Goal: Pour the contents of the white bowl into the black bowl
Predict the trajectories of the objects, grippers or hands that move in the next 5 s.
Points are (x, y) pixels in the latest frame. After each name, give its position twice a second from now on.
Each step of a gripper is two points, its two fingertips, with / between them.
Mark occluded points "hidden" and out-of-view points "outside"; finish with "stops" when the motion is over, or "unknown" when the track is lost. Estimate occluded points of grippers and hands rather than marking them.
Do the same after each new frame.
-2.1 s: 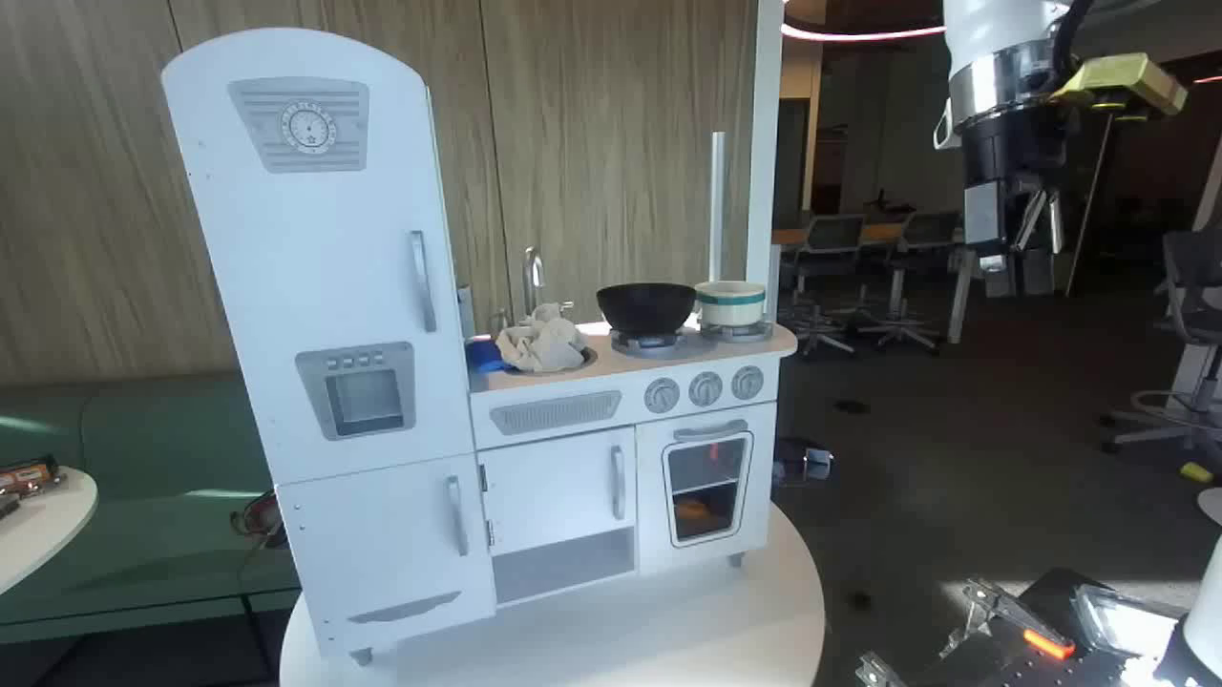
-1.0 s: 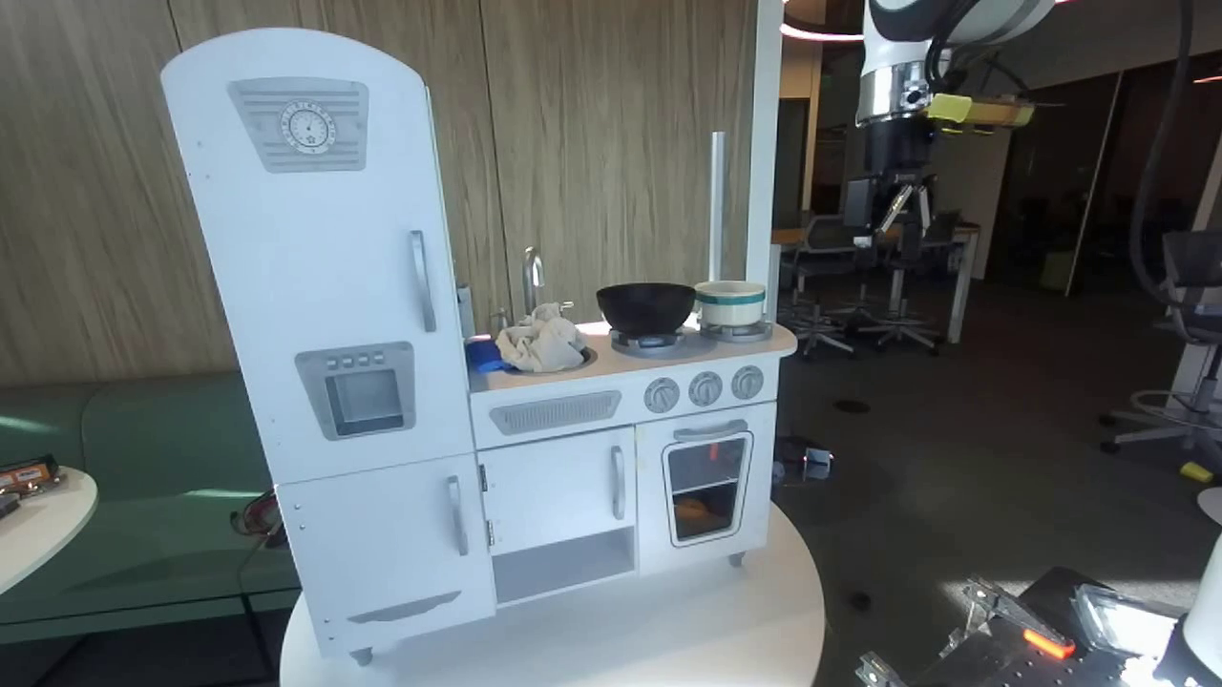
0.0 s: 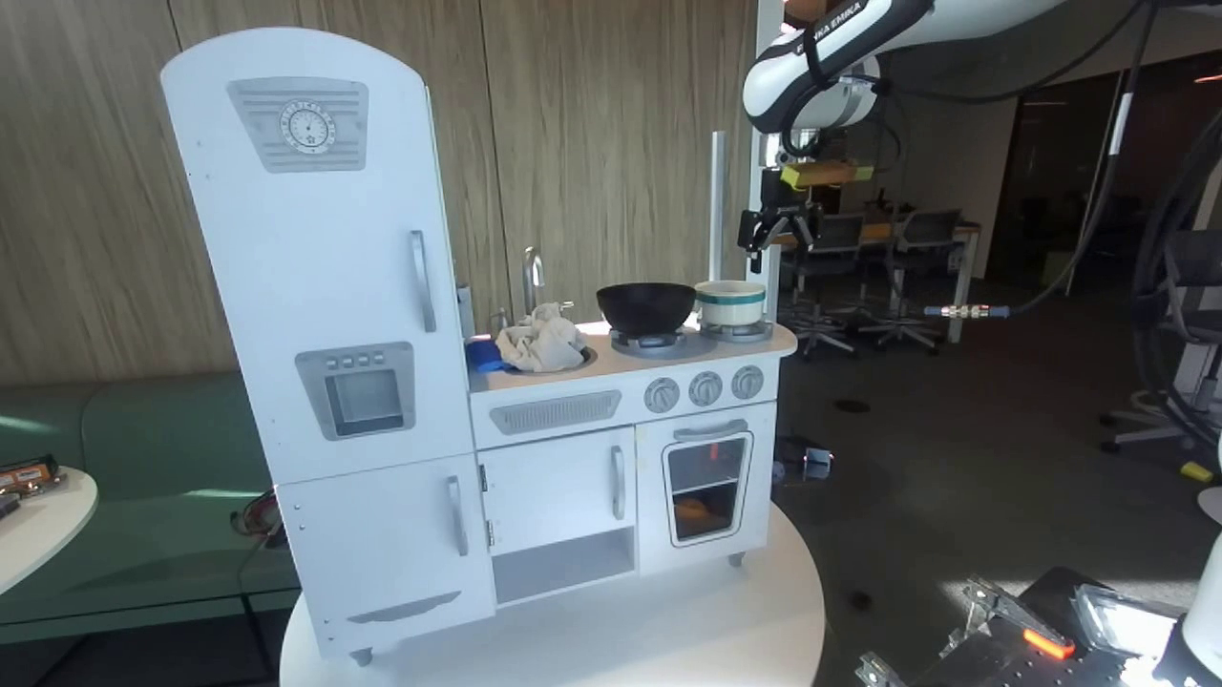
white bowl with teal stripe: (729, 303) (729, 303) (728, 302) (728, 300) (729, 277) (711, 239) (678, 234) (648, 233) (643, 234) (659, 225) (638, 223)
gripper: (800, 266)/(759, 273) (787, 281)/(747, 289) (773, 292)/(751, 296) (758, 300)/(756, 300) (765, 274)/(763, 274) (743, 223)/(741, 225) (699, 191)/(697, 193) (667, 202)/(666, 205) (644, 196)/(643, 199) (667, 185)/(667, 188) (657, 203)/(657, 206)

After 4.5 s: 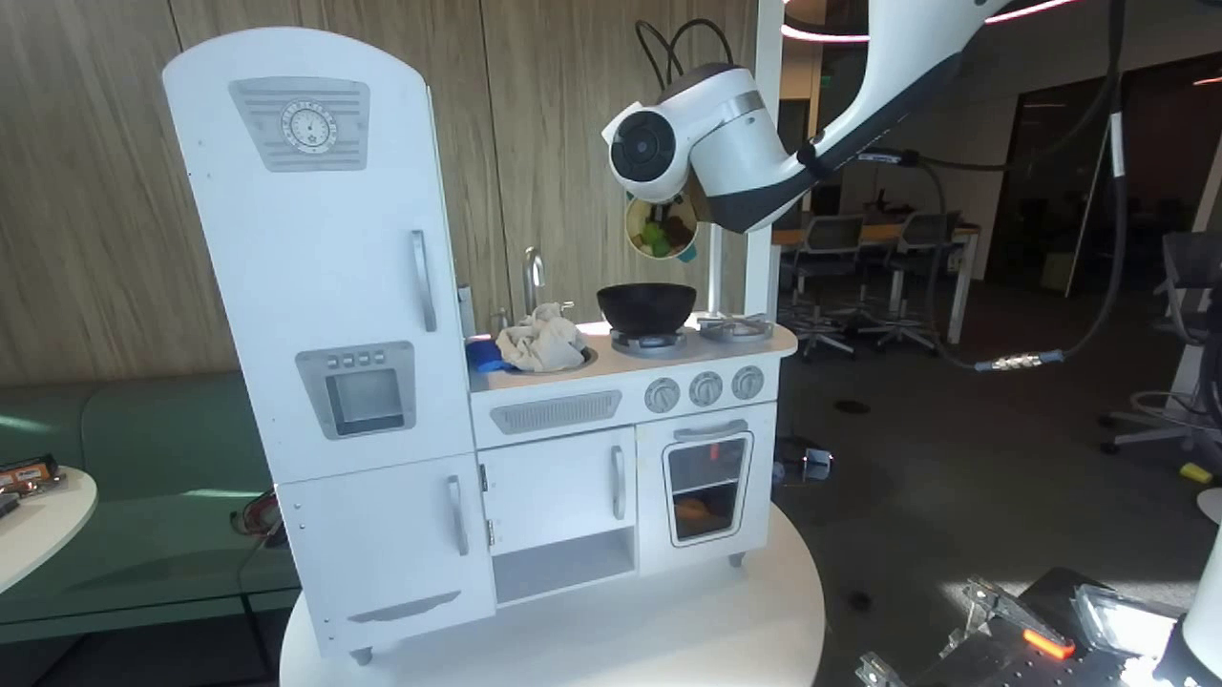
white bowl with teal stripe: (661, 225) (639, 223) (618, 220) (611, 211) (613, 197) (658, 182) (702, 171) (739, 181) (772, 199) (791, 238) (774, 260)
green toy vegetable: (655, 239) (632, 237) (609, 235) (606, 258) (617, 298) (630, 467) (642, 614) stops
gripper: (665, 184)/(665, 187) (658, 203)/(658, 206) (627, 196)/(627, 199) (596, 156)/(596, 159) (616, 154)/(615, 157) (671, 169)/(671, 172) (717, 121)/(716, 124) (751, 135)/(749, 138) (804, 177)/(803, 179) (812, 224)/(811, 226) (792, 247)/(791, 248)

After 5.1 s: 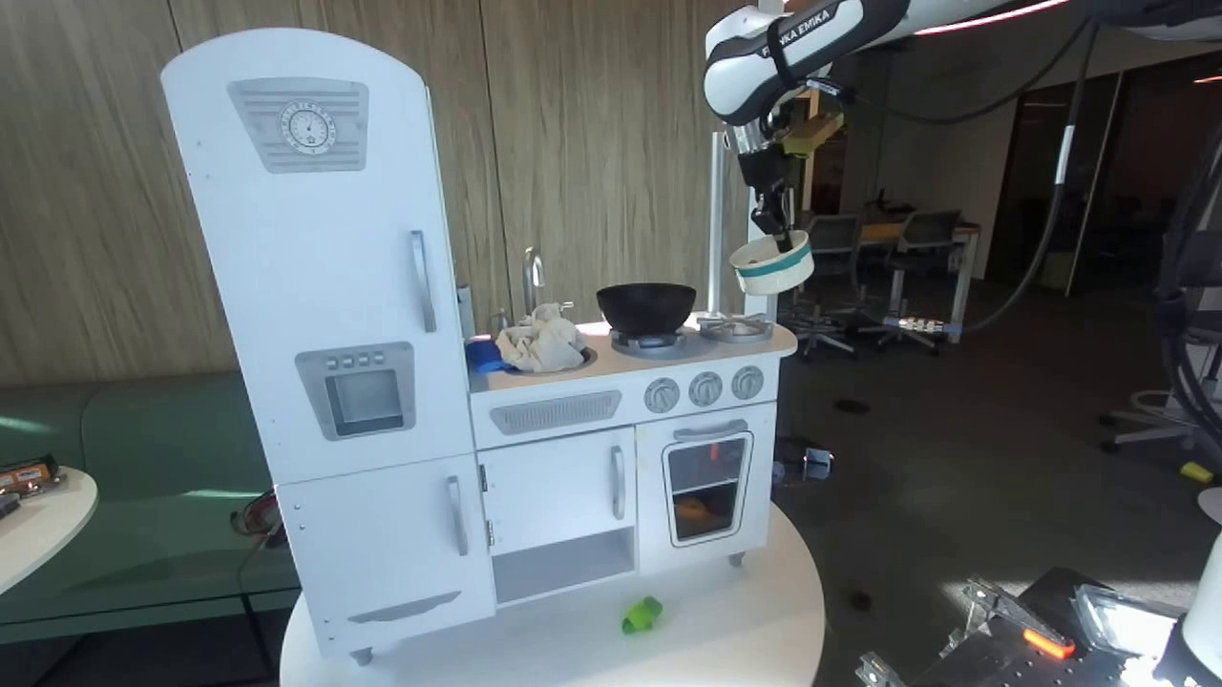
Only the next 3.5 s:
white bowl with teal stripe: (771, 263) (756, 277) (741, 290) (738, 298) stops
gripper: (789, 248)/(788, 250) (769, 263)/(768, 264) (755, 277)/(754, 278) (754, 286)/(752, 288) (754, 278)/(742, 289) (756, 258)/(737, 272) (749, 231)/(730, 241) (717, 220)/(700, 228)

